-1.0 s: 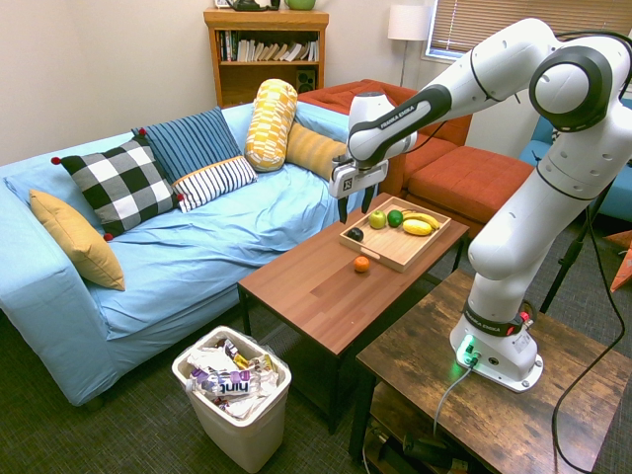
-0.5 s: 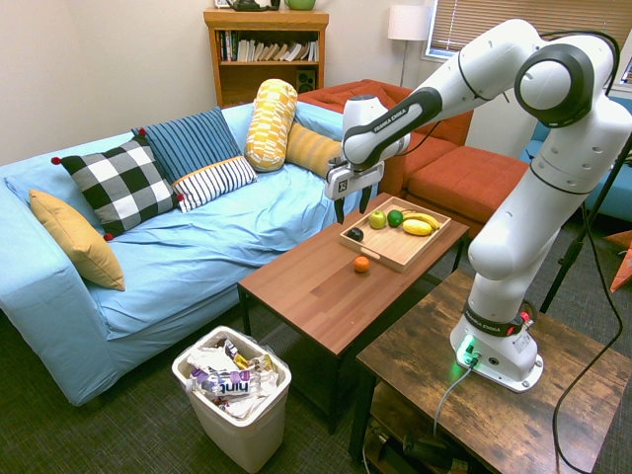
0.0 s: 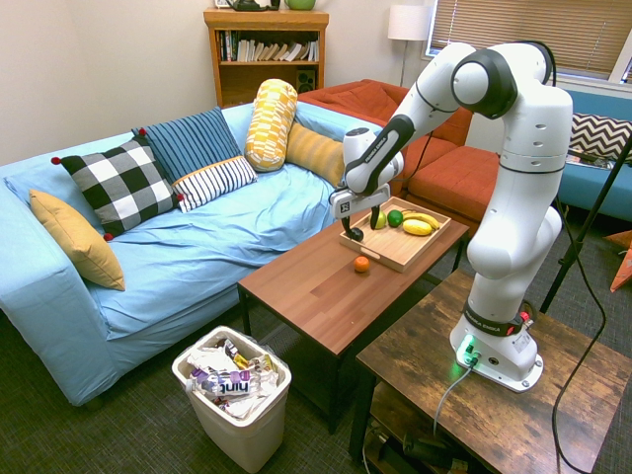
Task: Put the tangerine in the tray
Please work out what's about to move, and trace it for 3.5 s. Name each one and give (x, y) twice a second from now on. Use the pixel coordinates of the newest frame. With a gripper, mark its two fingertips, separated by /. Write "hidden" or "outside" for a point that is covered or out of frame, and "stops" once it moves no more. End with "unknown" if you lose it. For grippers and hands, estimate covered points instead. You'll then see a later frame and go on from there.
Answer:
orange tangerine: (361, 264) (361, 264) (361, 264) (361, 264) (360, 265) (369, 245) (383, 230) (384, 237)
robot gripper: (350, 237)/(372, 229) (353, 253)/(375, 245) (351, 266)/(373, 260) (351, 270)/(372, 264) (354, 270)/(367, 266) (363, 250)/(377, 247) (378, 234)/(391, 231) (379, 241)/(391, 238)

